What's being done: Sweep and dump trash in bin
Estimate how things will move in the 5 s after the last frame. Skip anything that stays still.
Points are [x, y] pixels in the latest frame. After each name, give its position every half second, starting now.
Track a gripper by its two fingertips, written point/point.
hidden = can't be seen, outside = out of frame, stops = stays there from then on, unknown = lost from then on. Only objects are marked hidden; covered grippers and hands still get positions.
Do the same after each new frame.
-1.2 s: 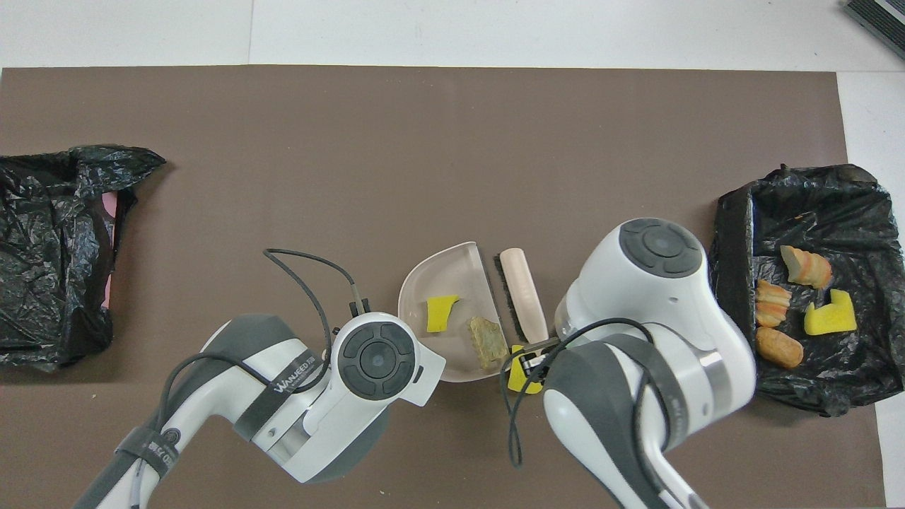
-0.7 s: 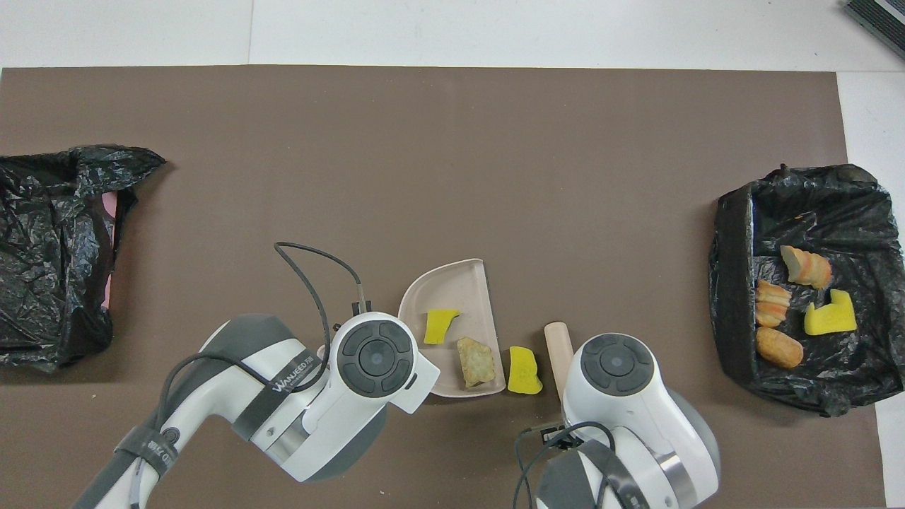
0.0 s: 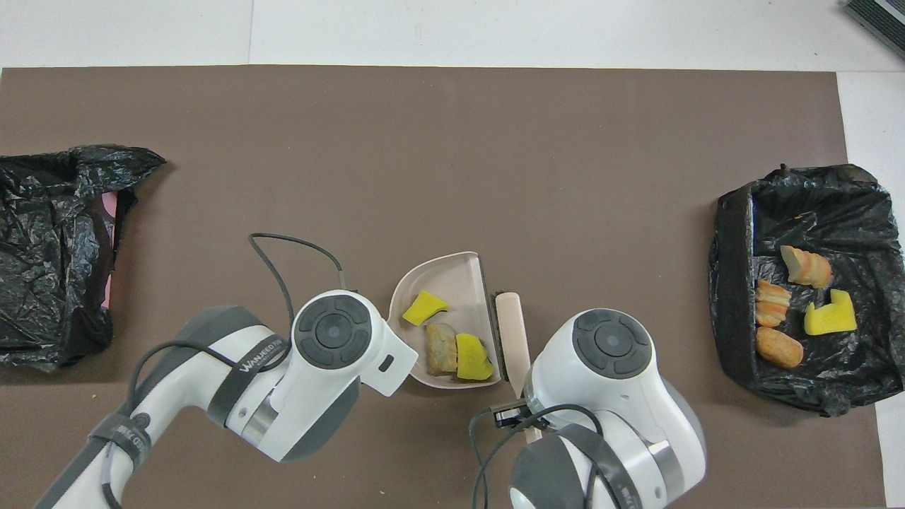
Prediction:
beige dustpan: [438, 321] [422, 292] [379, 250] [365, 233] [298, 217] [156, 220] [23, 262] [1, 275] hidden hidden hidden
beige hand brush: [522, 373] [549, 402] [500, 436] [480, 442] [472, 441] [473, 430] stops
small yellow sponge wedge: [423, 307] [408, 281] [366, 240] [349, 222] [285, 206] [147, 207] [18, 238] hidden hidden hidden hidden
tan bread piece: [441, 348] [432, 319] [387, 281] [372, 263] [306, 250] [165, 255] [25, 291] hidden [6, 264] stops
yellow sponge chunk: [472, 358] [464, 330] [423, 291] [407, 274] [342, 260] [198, 268] [49, 310] [3, 322] [19, 298] [13, 309] [11, 311]
robot's left gripper: [360, 346]/[358, 328] [343, 319]/[340, 302] [296, 279]/[293, 261] [254, 248]/[251, 229] [171, 239]/[168, 219] [30, 254]/[30, 233] outside outside outside outside outside
robot's right gripper: [535, 422]/[519, 425] [568, 452]/[551, 455] [511, 485]/[494, 486] [482, 479]/[467, 479] [480, 484]/[464, 485] [488, 467]/[473, 468] [488, 468]/[470, 469] [503, 447]/[452, 456] [550, 348]/[497, 349] [628, 256]/[574, 254] [738, 220]/[672, 214]

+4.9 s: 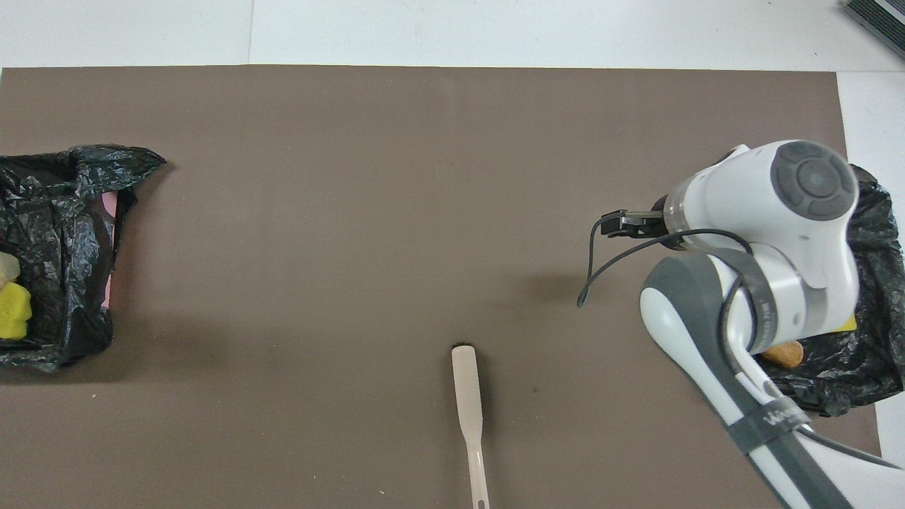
beige dustpan: hidden [42, 184] [73, 175] [199, 174] [360, 185] [437, 211] [449, 215] stops
robot's left gripper: outside outside [50, 248]/[30, 234] [222, 258]/[200, 252] [371, 264]/[350, 263] [458, 278]/[439, 278] [468, 275]/[441, 278] [426, 229]/[372, 236] [291, 195]/[231, 196] [159, 223]/[92, 219] [121, 248]/[45, 237]
robot's right gripper: [706, 226]/[645, 221] [852, 251]/[775, 242] [902, 279]/[818, 268] [896, 268]/[813, 258] outside/[834, 273] outside/[824, 274] stops

